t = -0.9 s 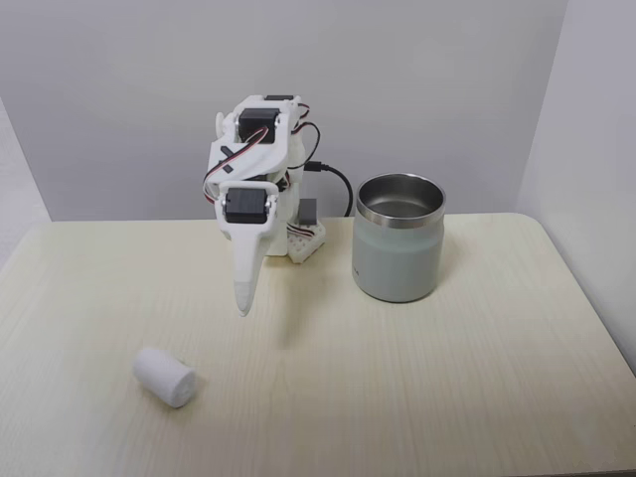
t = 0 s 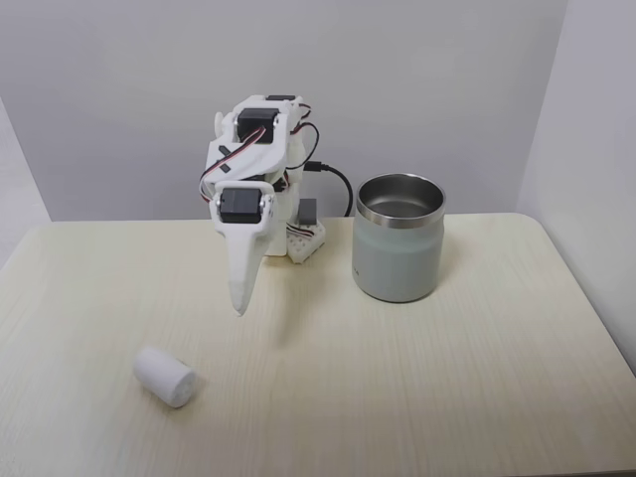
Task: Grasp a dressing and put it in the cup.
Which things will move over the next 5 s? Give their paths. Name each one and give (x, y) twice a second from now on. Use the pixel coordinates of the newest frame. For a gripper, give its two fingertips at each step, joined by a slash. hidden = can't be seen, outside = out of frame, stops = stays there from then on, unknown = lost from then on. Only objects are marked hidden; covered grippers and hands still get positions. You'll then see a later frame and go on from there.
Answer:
white gauze roll: (165, 377) (165, 377) (165, 377) (165, 377) (165, 377) (165, 377) (177, 363) (165, 274) (249, 208) (343, 156) (412, 143)
white robot gripper: (240, 315)/(242, 307) (220, 243)/(225, 236) (179, 208)/(197, 202) (123, 262)/(168, 252) (122, 354)/(171, 322) (139, 401)/(182, 357) (162, 386)/(183, 353) (153, 295)/(173, 266) (243, 230)/(246, 206) (349, 175)/(333, 163) (432, 150)/(401, 156)

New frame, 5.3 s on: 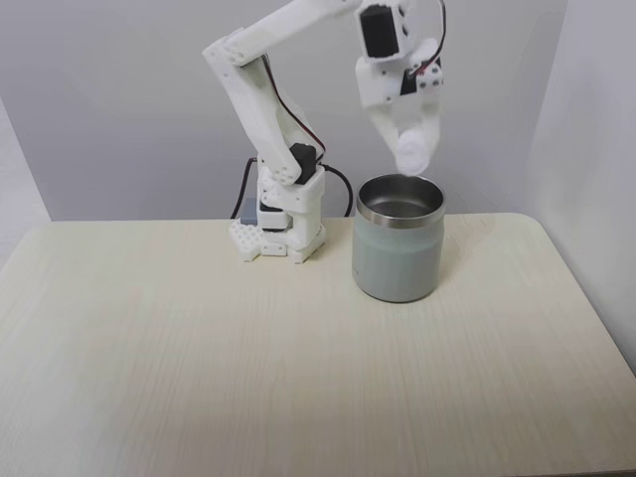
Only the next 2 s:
white gauze roll: (413, 151) (410, 167) (401, 179) hidden hidden
white robot gripper: (430, 156)/(401, 161) (426, 171)/(396, 176) (417, 183)/(387, 190) (429, 188)/(383, 194) (426, 188)/(380, 194)

